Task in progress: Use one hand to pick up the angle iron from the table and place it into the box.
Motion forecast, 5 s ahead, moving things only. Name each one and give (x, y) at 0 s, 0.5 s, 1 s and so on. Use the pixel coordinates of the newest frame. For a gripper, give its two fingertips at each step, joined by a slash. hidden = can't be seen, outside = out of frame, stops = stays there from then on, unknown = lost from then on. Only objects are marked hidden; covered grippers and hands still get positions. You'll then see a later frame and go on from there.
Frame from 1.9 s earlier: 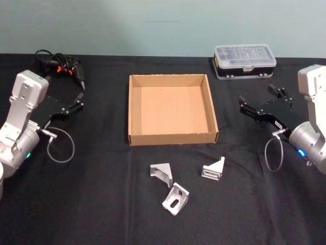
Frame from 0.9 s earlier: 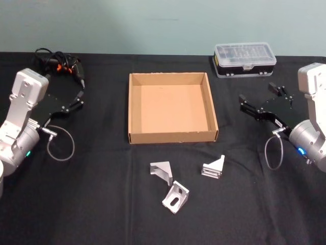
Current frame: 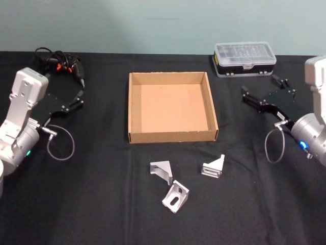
robot's right gripper: (243, 91)/(272, 80) (248, 78)/(276, 64) (250, 89)/(272, 67) (244, 124)/(258, 98) (233, 157)/(244, 128) (231, 172)/(240, 144) (225, 185)/(234, 156) (220, 181)/(229, 152) (212, 180)/(221, 152) (214, 182)/(222, 154) (214, 176)/(219, 159)

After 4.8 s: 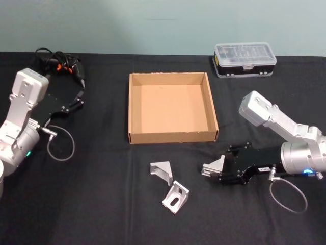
silver angle bracket: (213, 167) (210, 165) (199, 124) (190, 78) (184, 73) (178, 79) (174, 84) (173, 89) (173, 92) stops
robot's right gripper: (214, 178)/(221, 157) (213, 175)/(218, 159) (199, 139)/(205, 124) (191, 74)/(202, 61) (183, 78)/(194, 67) (176, 80)/(186, 71) (172, 88)/(182, 79) (171, 92)/(183, 82) (170, 89)/(189, 73) (190, 74)/(212, 56) (200, 108)/(221, 87)

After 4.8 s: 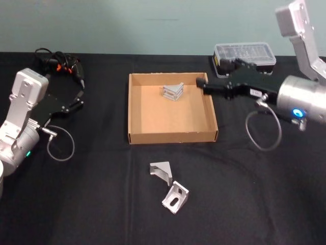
silver angle bracket: (176, 199) (176, 199) (176, 199) (176, 199) (176, 199) (176, 199) (176, 199) (176, 199) (175, 199) (177, 182) (185, 138)
robot's right gripper: (198, 83)/(221, 64) (197, 140)/(216, 119) (187, 178)/(204, 154) (181, 196)/(198, 171) (176, 200)/(192, 175) (174, 202)/(191, 177) (170, 201)/(187, 177) (173, 193)/(183, 179) (177, 189)/(180, 186) (177, 189)/(179, 187) (180, 144)/(181, 141)

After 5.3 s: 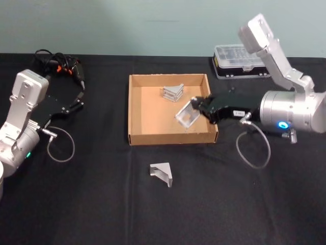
silver angle bracket: (190, 112) (196, 106) (194, 113) (193, 118) stops
robot's right gripper: (194, 104)/(196, 102) (202, 97)/(204, 95) (196, 104)/(198, 103) (191, 106)/(200, 98) (184, 95)/(203, 78) (179, 115)/(195, 90) (193, 148)/(201, 119) (192, 176)/(195, 145) (182, 184)/(182, 153) (172, 188)/(171, 156) (168, 192)/(166, 160)

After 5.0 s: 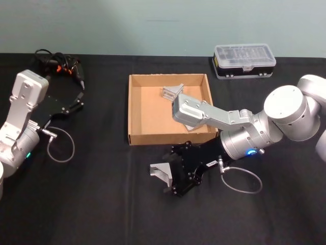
silver angle bracket: (162, 173) (162, 173) (162, 173) (162, 173) (161, 152) (161, 117) (164, 98) (163, 102) (161, 110) (158, 113) (158, 113)
robot's right gripper: (168, 192)/(166, 160) (165, 190)/(164, 158) (166, 190)/(165, 160) (165, 185)/(165, 167) (165, 181)/(164, 164) (160, 138)/(162, 120) (166, 106)/(171, 92) (159, 114)/(164, 100) (161, 120)/(168, 102) (160, 115)/(172, 89) (185, 83)/(205, 60)

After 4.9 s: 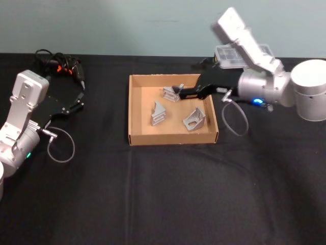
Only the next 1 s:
robot's right gripper: (173, 91)/(190, 67) (233, 82)/(260, 66) (245, 89)/(273, 76)

